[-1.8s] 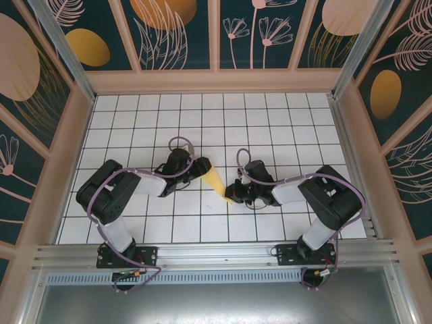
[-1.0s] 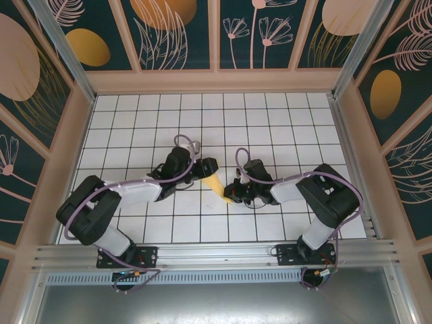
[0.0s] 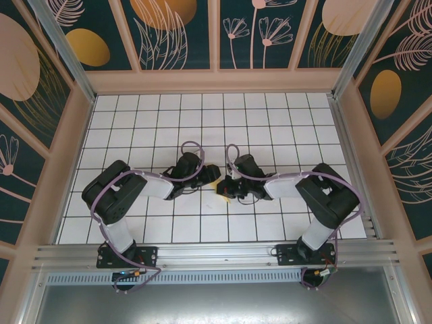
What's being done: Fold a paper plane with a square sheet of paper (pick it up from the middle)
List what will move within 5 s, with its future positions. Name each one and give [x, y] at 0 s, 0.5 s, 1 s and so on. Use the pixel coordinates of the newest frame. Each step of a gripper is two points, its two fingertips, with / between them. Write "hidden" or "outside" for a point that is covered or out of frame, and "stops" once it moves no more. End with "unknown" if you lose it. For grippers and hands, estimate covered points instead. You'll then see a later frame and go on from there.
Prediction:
yellow paper plane: [214, 182] [215, 181] [215, 181] [215, 180] [212, 179] [207, 176] stops
robot's left gripper: [212, 175]/[219, 172] [213, 174]/[219, 171] [213, 174]/[220, 171] [214, 174]/[220, 171] [209, 170]/[216, 168] [201, 163]/[209, 161] [202, 166]/[209, 162] [198, 162]/[207, 159] [188, 155]/[198, 151] [187, 167]/[201, 160] [194, 174]/[208, 167]
robot's right gripper: [216, 191]/[216, 191] [225, 199]/[225, 199] [230, 200]/[230, 201] [222, 193]/[222, 193] [224, 194]/[224, 194] [225, 195]/[225, 195] [207, 184]/[207, 184] [209, 187]/[209, 187] [211, 190]/[211, 190] [222, 170]/[228, 171] [219, 176]/[225, 178]

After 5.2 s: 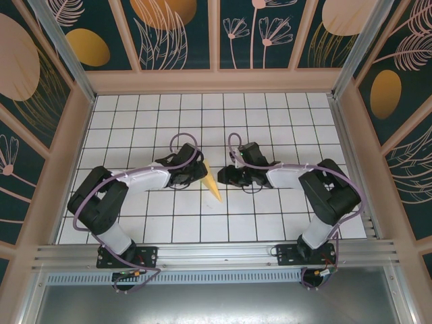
yellow paper plane: [206, 178] [206, 178] [206, 178] [206, 177] [207, 174] [218, 167] [228, 163] stops
robot's left gripper: [193, 175]/[202, 171] [190, 180]/[196, 177] [190, 179]/[196, 177] [189, 180]/[196, 177] [189, 180]/[195, 177] [184, 169]/[192, 164] [177, 172]/[186, 167] [175, 175]/[184, 170] [171, 172]/[181, 166] [165, 172]/[175, 165] [142, 168]/[161, 158]
robot's right gripper: [218, 179]/[224, 180] [211, 182]/[217, 183] [206, 184]/[212, 185] [205, 185]/[211, 185] [207, 186]/[210, 186] [223, 171]/[224, 171] [231, 172]/[234, 172] [230, 174]/[234, 174] [229, 174]/[233, 174] [225, 172]/[234, 172] [245, 141]/[260, 144]

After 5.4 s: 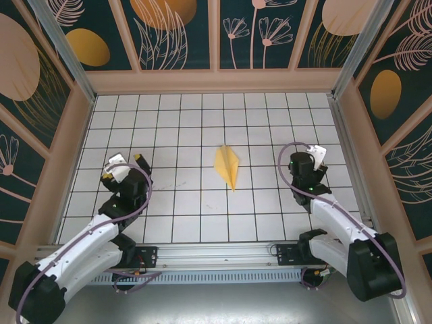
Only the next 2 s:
robot's left gripper: [111, 170]/[135, 157] [109, 166]/[133, 156] [106, 160]/[131, 152] [107, 155]/[131, 147] [108, 152]/[132, 145]
robot's right gripper: [301, 156]/[318, 164] [298, 152]/[314, 156] [293, 151]/[310, 153] [293, 146]/[316, 150] [292, 146]/[315, 150]

